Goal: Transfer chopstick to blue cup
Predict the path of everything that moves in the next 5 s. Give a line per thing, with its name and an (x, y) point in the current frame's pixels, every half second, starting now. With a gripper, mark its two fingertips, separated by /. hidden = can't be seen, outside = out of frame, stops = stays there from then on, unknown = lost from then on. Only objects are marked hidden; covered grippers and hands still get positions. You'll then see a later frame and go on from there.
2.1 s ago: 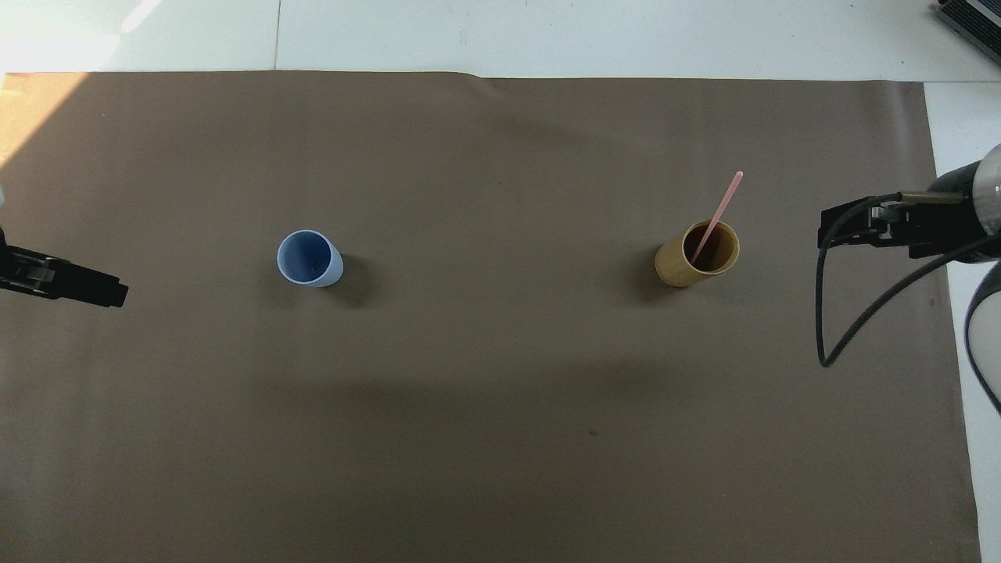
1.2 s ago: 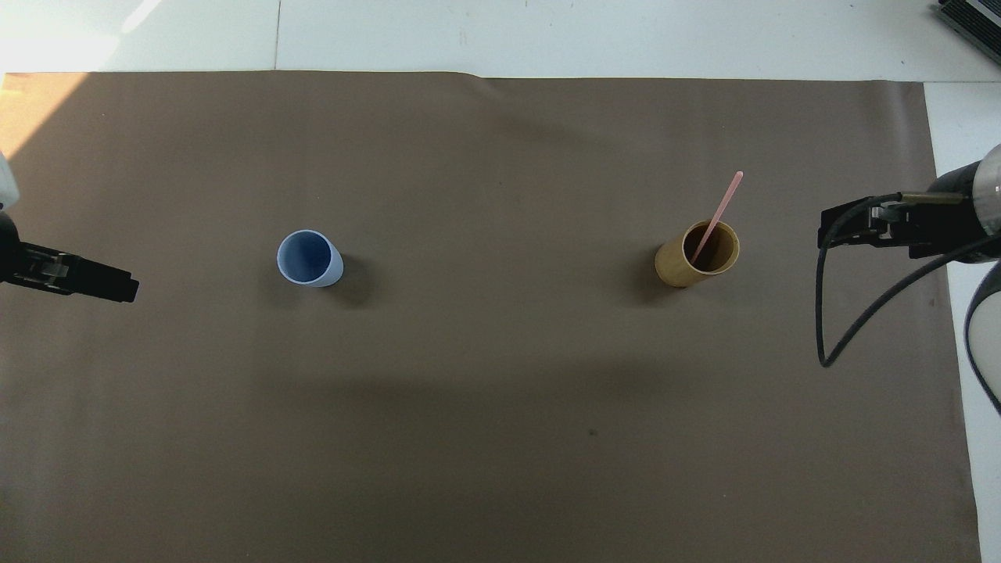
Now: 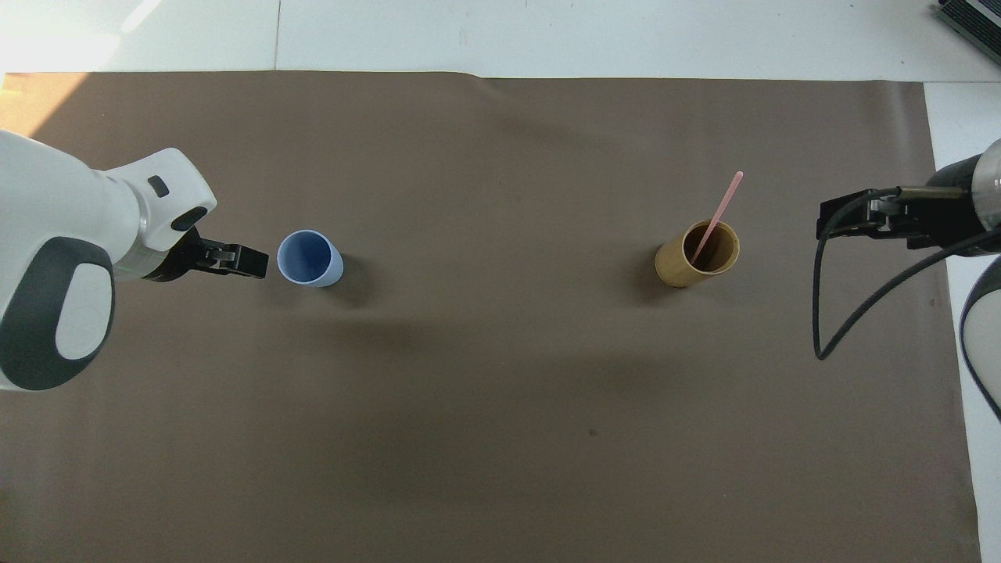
blue cup: (310, 258) (310, 258) (310, 258) (313, 261) (325, 263) (386, 277) (453, 287) (478, 277) (484, 271) stops
robot's left gripper: (253, 267)/(185, 259) (310, 256)/(251, 253) (307, 255)/(251, 252) (303, 261)/(273, 260) (294, 257)/(292, 257) (370, 277)/(367, 277) (434, 283)/(431, 283) (456, 275)/(454, 275) (476, 268)/(448, 266) (456, 235)/(392, 233) (296, 206)/(228, 198)
robot's right gripper: (910, 236)/(825, 229) (909, 236)/(824, 229) (907, 237)/(822, 229) (905, 238)/(820, 231) (905, 239)/(820, 231) (902, 235)/(817, 227) (894, 228)/(811, 221) (829, 181)/(756, 175) (759, 166)/(705, 160) (736, 176)/(710, 174) (734, 177)/(728, 177)

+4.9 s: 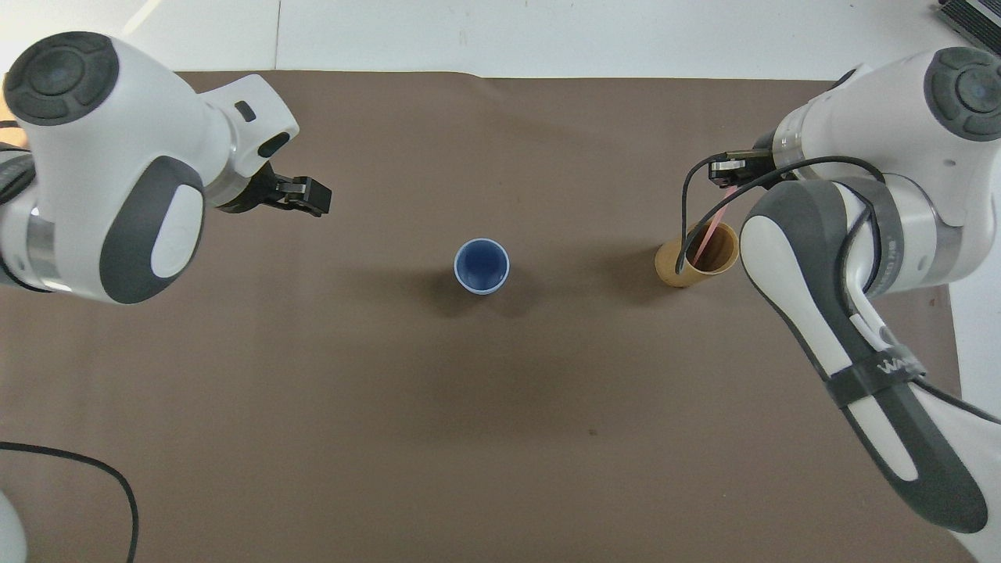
pink chopstick: (716, 219) (752, 210) (671, 192) hidden hidden hidden hidden (490, 241) stops
robot's left gripper: (315, 205)/(247, 198) (187, 209)/(118, 197) (135, 232)/(52, 215) (125, 264)/(39, 250) (134, 271)/(50, 259) stops
robot's right gripper: (731, 179)/(726, 179) (782, 155)/(775, 155) (709, 130)/(701, 130) (565, 168)/(558, 167) (514, 195)/(507, 195) (499, 216)/(493, 216) (501, 225)/(483, 226) (525, 214)/(463, 215) (647, 207)/(575, 191) (861, 231)/(781, 215) (934, 254)/(844, 239)

